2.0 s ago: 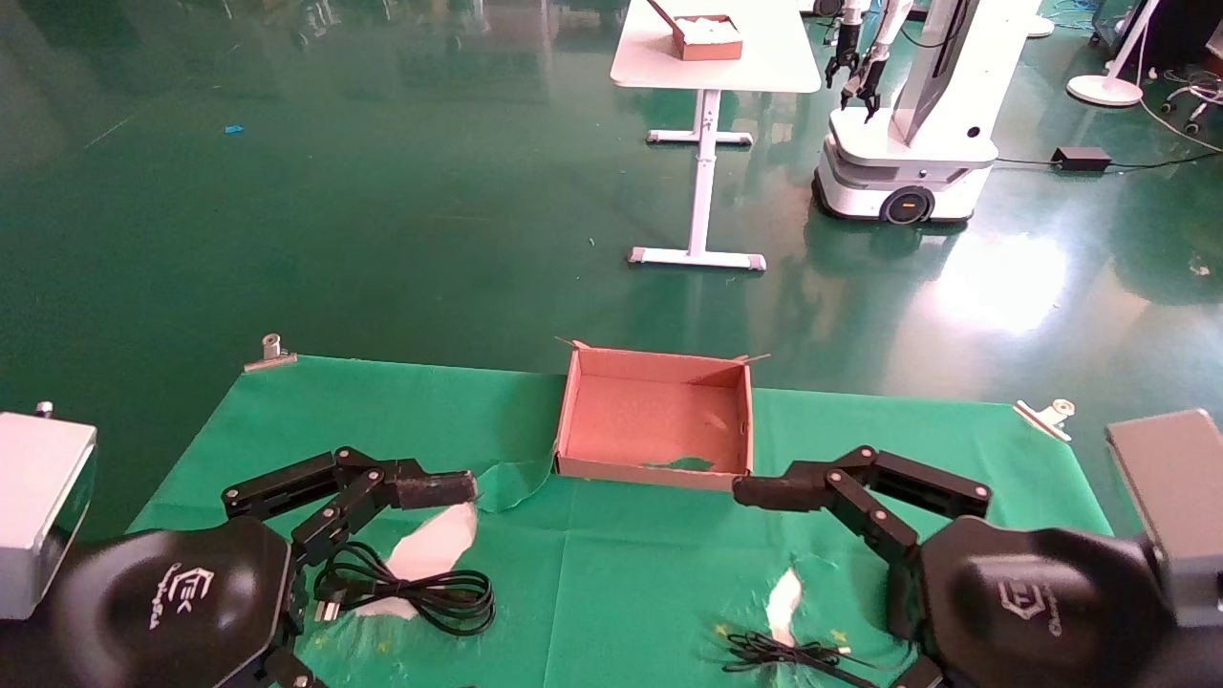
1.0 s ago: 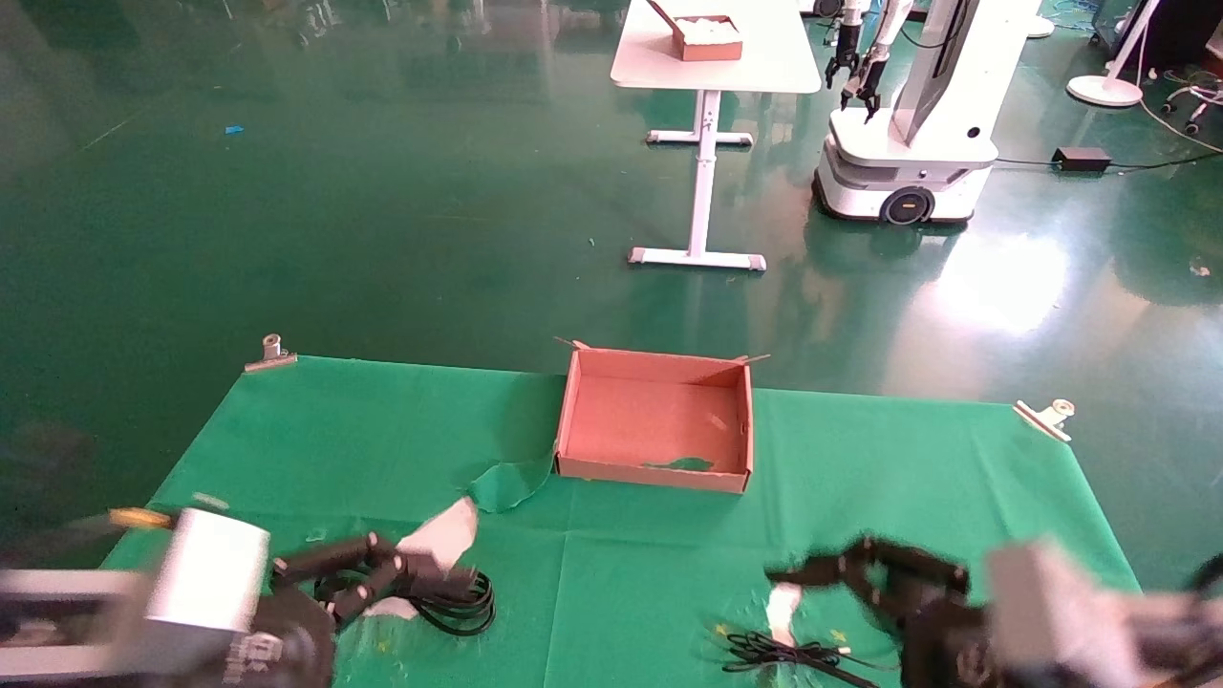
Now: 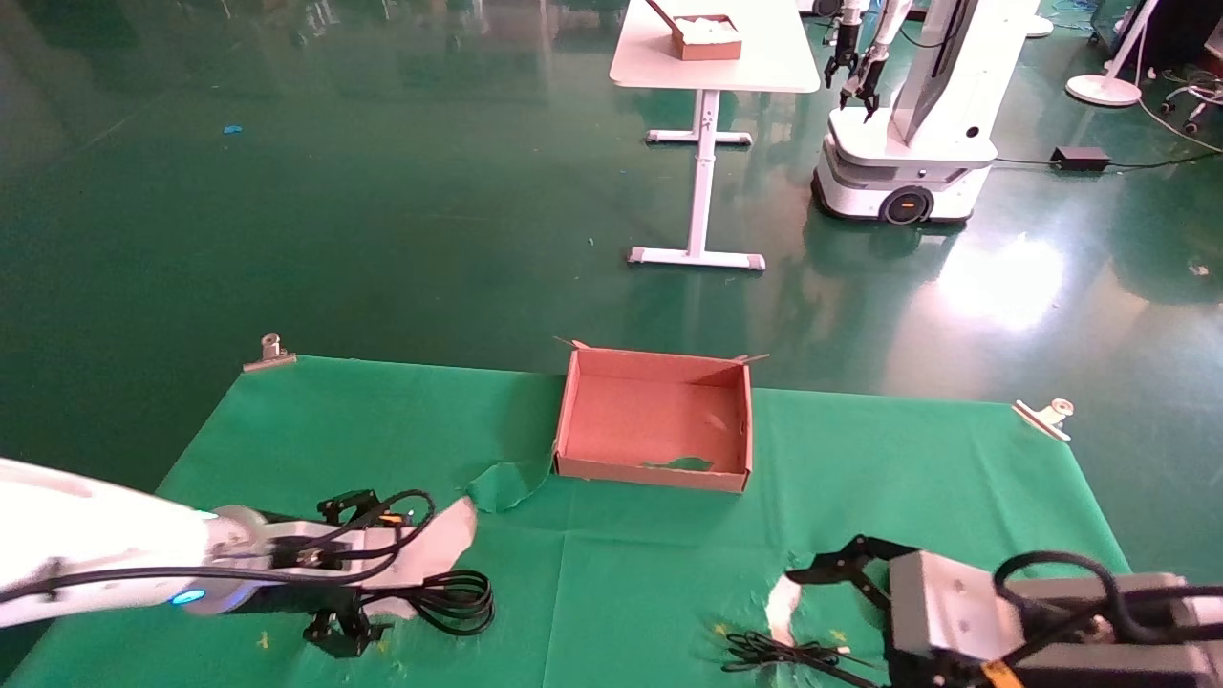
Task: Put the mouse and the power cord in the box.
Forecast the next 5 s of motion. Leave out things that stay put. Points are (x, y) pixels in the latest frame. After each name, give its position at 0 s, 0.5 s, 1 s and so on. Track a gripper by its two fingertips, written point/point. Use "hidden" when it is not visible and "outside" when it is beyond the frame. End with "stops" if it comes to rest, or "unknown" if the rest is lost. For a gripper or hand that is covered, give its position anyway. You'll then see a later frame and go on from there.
black coiled power cord: (407, 592) (408, 591) (410, 590) (412, 587) (414, 580) (417, 567) (419, 559) (547, 451) (646, 384) (652, 418) (666, 444)
black wired mouse: (915, 592) (915, 592) (915, 592) (915, 592) (915, 592) (915, 592) (915, 592) (924, 562) (943, 542) (976, 549) (936, 482)
robot's left gripper: (392, 632)/(403, 551) (407, 604)/(418, 530) (408, 600)/(420, 527) (408, 600)/(419, 527) (411, 596)/(421, 531) (415, 585)/(422, 542) (419, 570)/(421, 555) (484, 485)/(484, 475) (648, 409)/(650, 398) (637, 428)/(640, 417) (628, 425)/(635, 401)
robot's right gripper: outside/(800, 584) outside/(831, 600) (816, 665)/(819, 581) (796, 652)/(800, 574) (796, 650)/(800, 576) (793, 639)/(795, 588) (790, 623)/(791, 604) (807, 535)/(808, 529) (917, 375)/(919, 369) (951, 371)/(954, 366) (910, 361)/(913, 355)

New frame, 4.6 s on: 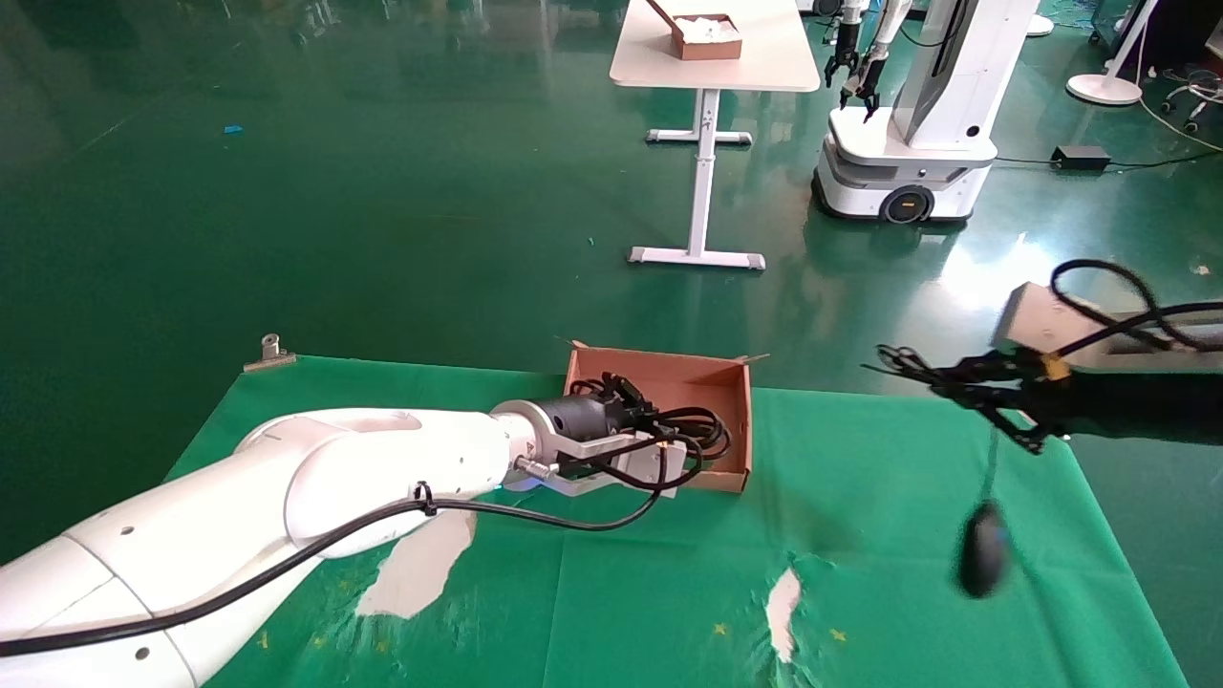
black coiled power cord: (654, 424) (669, 449) (666, 449) (664, 448) stops
black wired mouse: (982, 550) (925, 464) (764, 413) (673, 424) (650, 448) stops
robot's left gripper: (637, 428)/(641, 417) (615, 415)/(622, 387) (491, 379)/(490, 326) (477, 423)/(476, 359) (474, 427)/(472, 361) (474, 427)/(473, 361) (474, 427)/(473, 361) (475, 434)/(473, 368) (501, 528)/(486, 461) (548, 599)/(523, 527) (565, 618)/(539, 530)
robot's right gripper: (941, 371)/(944, 365) (903, 359)/(906, 353) (773, 323)/(774, 317) (656, 333)/(658, 328) (684, 374)/(685, 368) (682, 378)/(687, 362) (672, 394)/(691, 355) (676, 410)/(711, 349) (694, 448)/(732, 366) (727, 576)/(749, 444) (746, 658)/(756, 493)

